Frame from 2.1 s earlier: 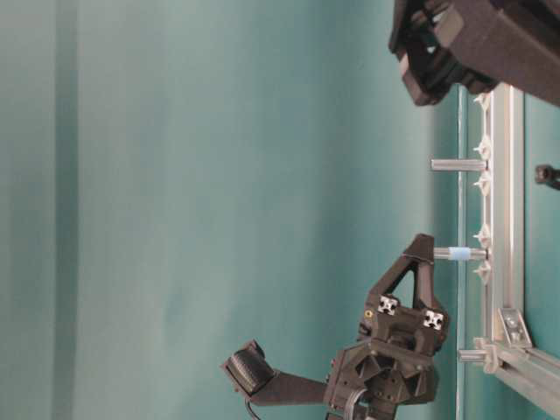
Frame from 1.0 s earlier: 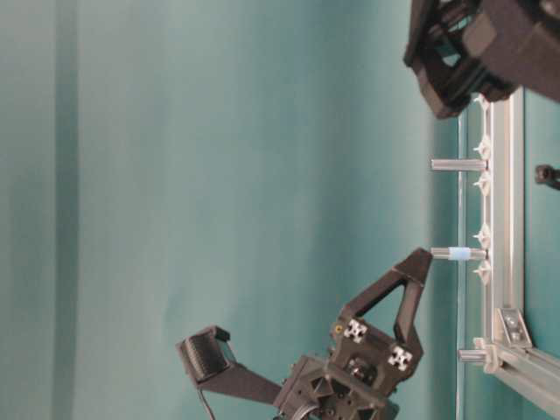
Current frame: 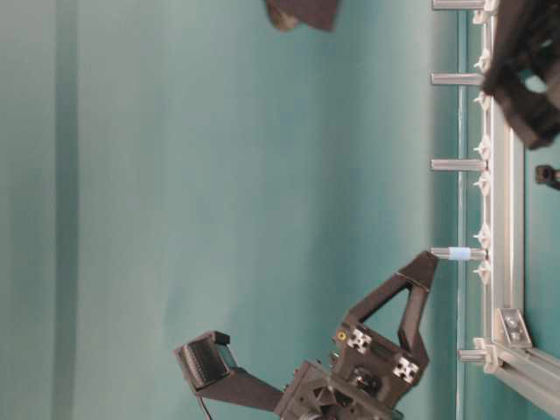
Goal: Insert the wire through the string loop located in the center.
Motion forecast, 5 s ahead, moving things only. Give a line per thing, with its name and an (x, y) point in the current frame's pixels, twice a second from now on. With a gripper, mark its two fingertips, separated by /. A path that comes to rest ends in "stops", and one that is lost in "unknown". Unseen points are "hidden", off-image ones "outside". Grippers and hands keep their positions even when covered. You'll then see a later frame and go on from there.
left gripper: (432, 253)/(430, 255) (456, 266)/(453, 267) (465, 272)/(461, 273) (469, 276)/(465, 276) (470, 276)/(465, 276) (470, 276)/(466, 276) (470, 276)/(466, 276) (472, 278)/(467, 278) (473, 280)/(469, 279) (474, 281)/(470, 280) (477, 283)/(473, 283)

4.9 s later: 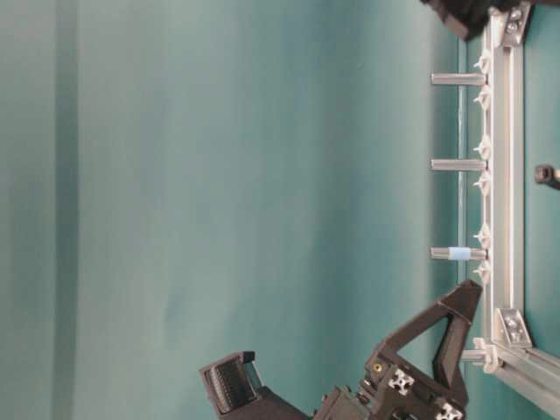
left gripper: (477, 283)/(473, 283) (477, 283)/(473, 283) (477, 283)/(473, 283) (477, 283)/(473, 283) (477, 283)/(473, 283) (477, 283)/(473, 283) (477, 283)/(473, 283) (477, 283)/(473, 283) (477, 283)/(473, 283) (477, 283)/(473, 283) (490, 284)/(484, 282)

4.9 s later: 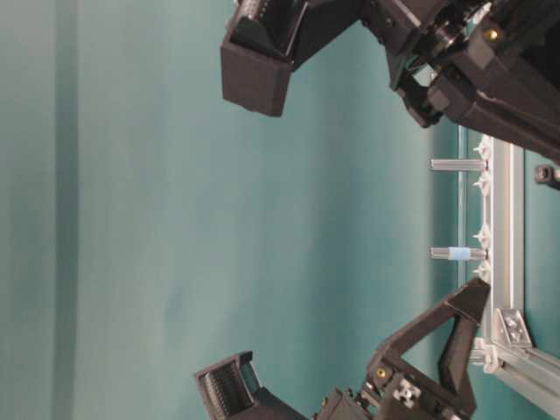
left gripper: (486, 283)/(480, 281) (524, 292)/(516, 289) (558, 299)/(540, 285) (558, 317)/(551, 291) outside outside outside outside outside outside outside

